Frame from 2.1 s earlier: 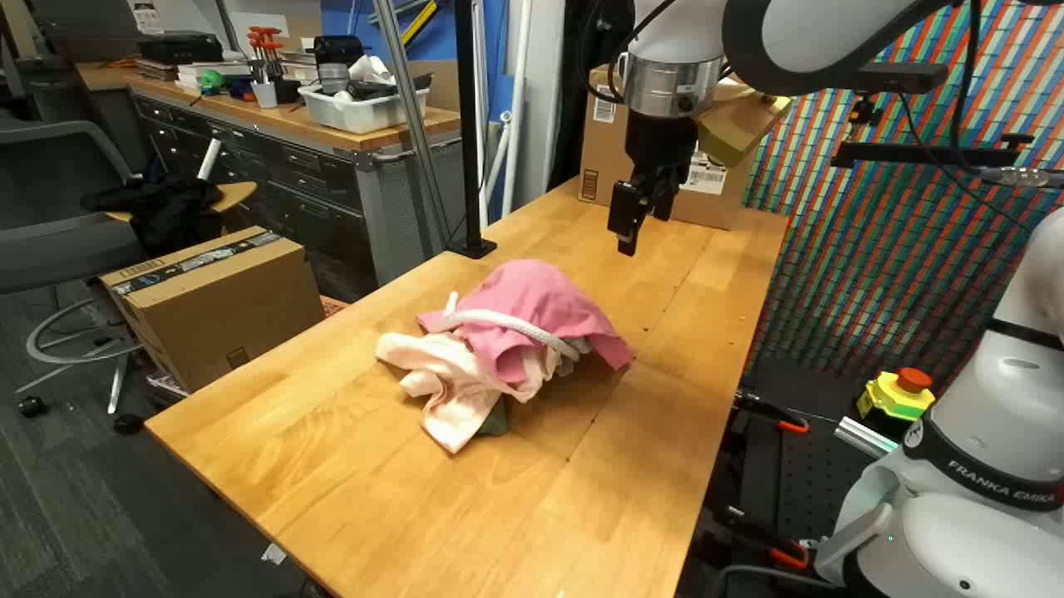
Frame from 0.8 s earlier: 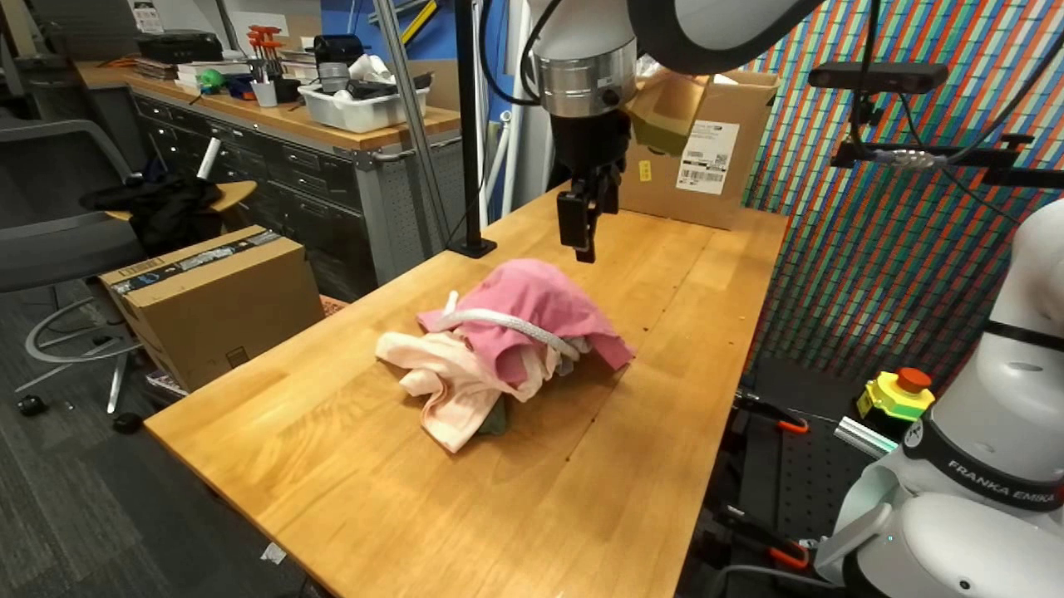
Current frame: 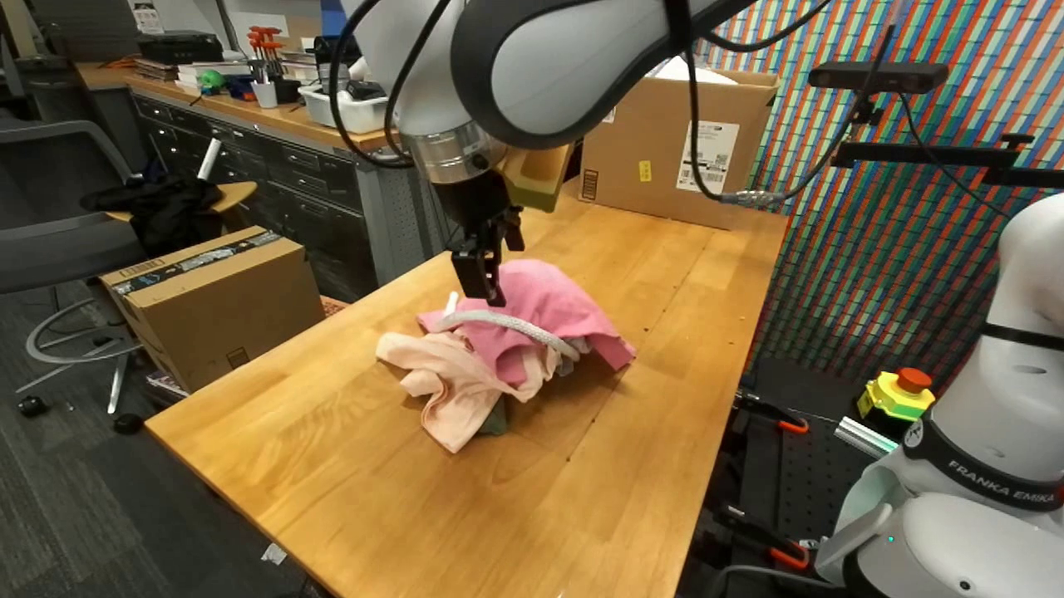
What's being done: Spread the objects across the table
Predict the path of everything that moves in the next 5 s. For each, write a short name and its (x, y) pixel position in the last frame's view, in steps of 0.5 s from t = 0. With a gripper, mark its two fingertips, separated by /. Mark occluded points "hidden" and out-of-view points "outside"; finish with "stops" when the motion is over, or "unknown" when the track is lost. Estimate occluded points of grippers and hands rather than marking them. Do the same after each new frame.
white rope: (507, 324) (507, 324) (507, 324) (507, 324) (507, 324) (507, 324) (508, 324) (506, 314) (501, 301) (497, 284) (498, 216)
gripper: (516, 248)/(498, 300) (481, 261)/(464, 314) (456, 249)/(435, 302) (453, 253)/(427, 304) (463, 276)/(437, 327) (472, 283)/(448, 333) (480, 291)/(462, 334) (476, 308)/(470, 322) (471, 303)/(469, 309) (461, 260)/(459, 266) (468, 161)/(465, 167)

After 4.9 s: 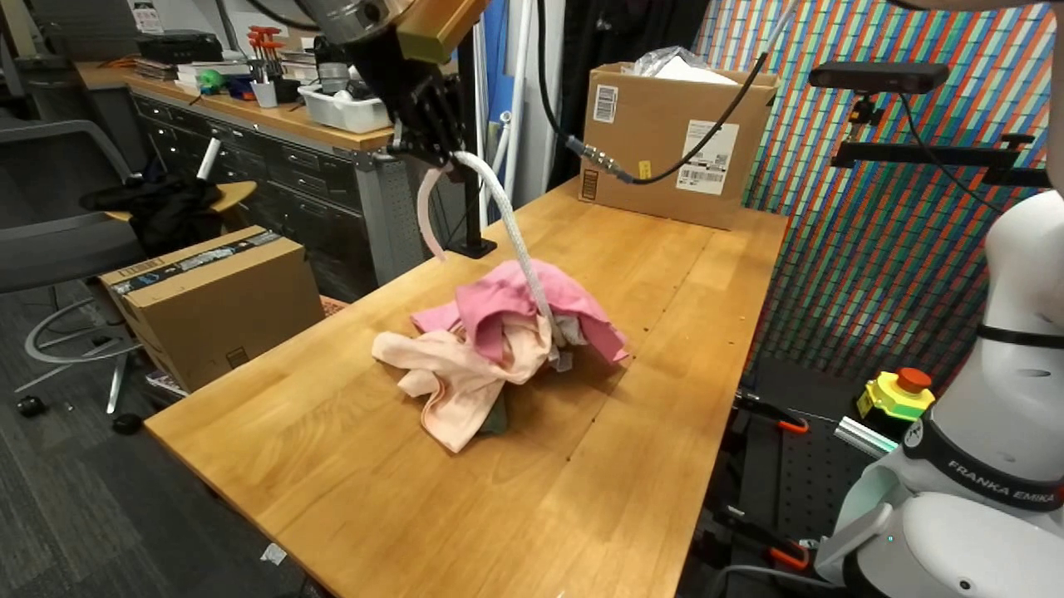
white rope: (495, 223) (512, 171) (535, 126) (584, 136) (652, 80) (667, 98) (678, 148) (690, 202) (700, 249) stops
gripper: (465, 173)/(462, 178) (490, 92)/(486, 98) outside/(523, 2) outside outside (686, 3)/(681, 6) (713, 77)/(709, 80) (716, 114)/(704, 121) (693, 108)/(661, 131) (622, 134)/(589, 165) (575, 196)/(555, 235)

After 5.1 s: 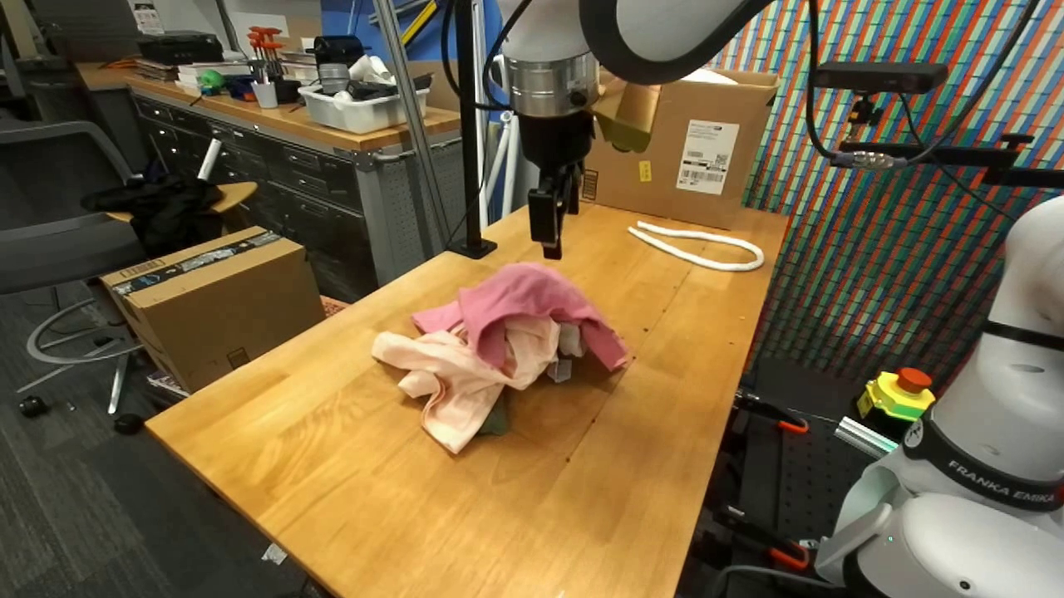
pink cloth: (524, 306) (524, 306) (524, 307) (524, 307) (525, 306) (525, 306) (514, 274) (502, 240) (494, 202) (523, 159) (546, 152)
gripper: (570, 211)/(554, 253) (560, 256)/(558, 306) (543, 289)/(548, 345) (501, 272)/(501, 330) (477, 263)/(477, 322) (486, 270)/(487, 313) (494, 274)/(494, 283) (489, 230)/(489, 234) (507, 106)/(505, 110) (543, 51)/(541, 54) (570, 49)/(567, 52)

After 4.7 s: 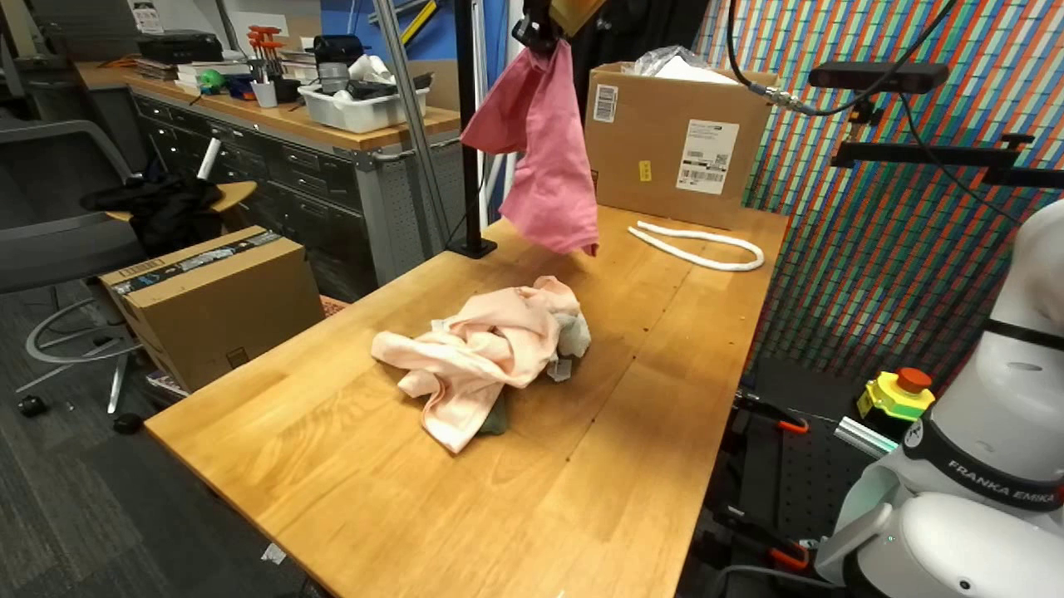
pink cloth: (542, 149) (550, 154) (550, 196) (549, 227) (550, 234) stops
gripper: (558, 46)/(556, 48) (573, 62)/(570, 64) (545, 123)/(543, 124) (549, 173)/(541, 179) (566, 166)/(539, 189) (558, 182)/(527, 218) (545, 242)/(524, 287) (533, 270)/(522, 318) (521, 252)/(514, 296) (520, 256)/(519, 297) (525, 281)/(530, 326)

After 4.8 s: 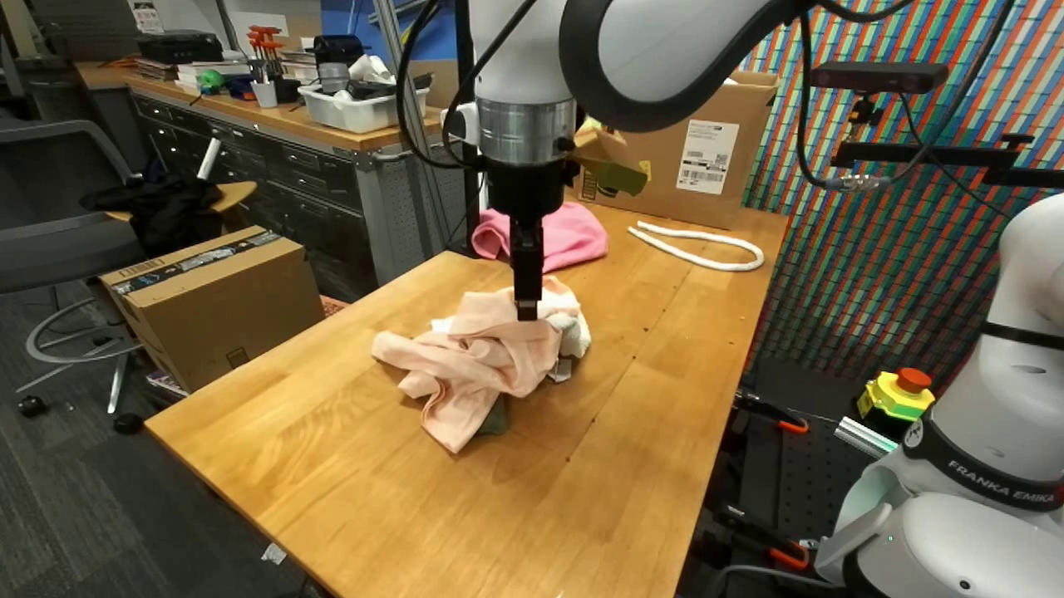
peach printed shirt: (474, 357) (473, 356) (472, 356) (469, 352) (465, 347) (475, 313) (485, 216) (504, 140) (509, 121) (494, 150) (415, 182)
gripper: (525, 271)/(527, 315) (515, 290)/(522, 336) (504, 297)/(508, 339) (500, 304)/(501, 319) (497, 299)/(497, 303) (490, 239)/(489, 243) (497, 109)/(495, 113) (509, 2)/(505, 6) outside (489, 18)/(484, 22) (384, 48)/(379, 53)

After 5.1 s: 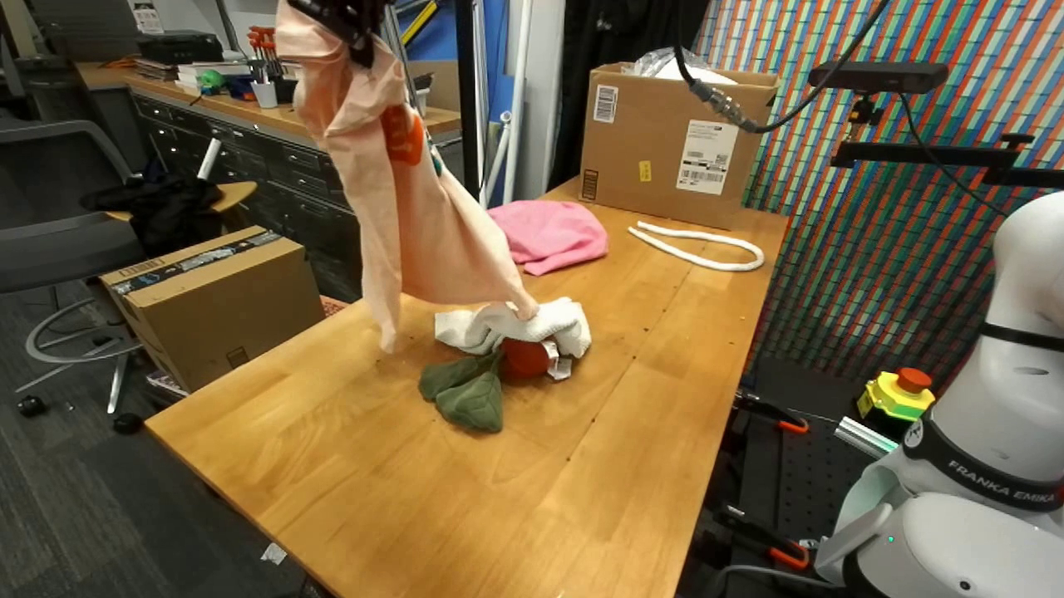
peach printed shirt: (402, 186) (317, 202) (273, 239) (253, 285) (273, 336) (297, 360) (316, 384) stops
gripper: (368, 50)/(363, 55) (265, 57)/(259, 62) (199, 89)/(194, 95) (213, 152)/(209, 158) (258, 251)/(255, 257) (293, 259)/(285, 276) (294, 210)/(270, 260) (337, 137)/(308, 185) (361, 81)/(325, 119) (381, 79)/(345, 118) (437, 102)/(402, 140)

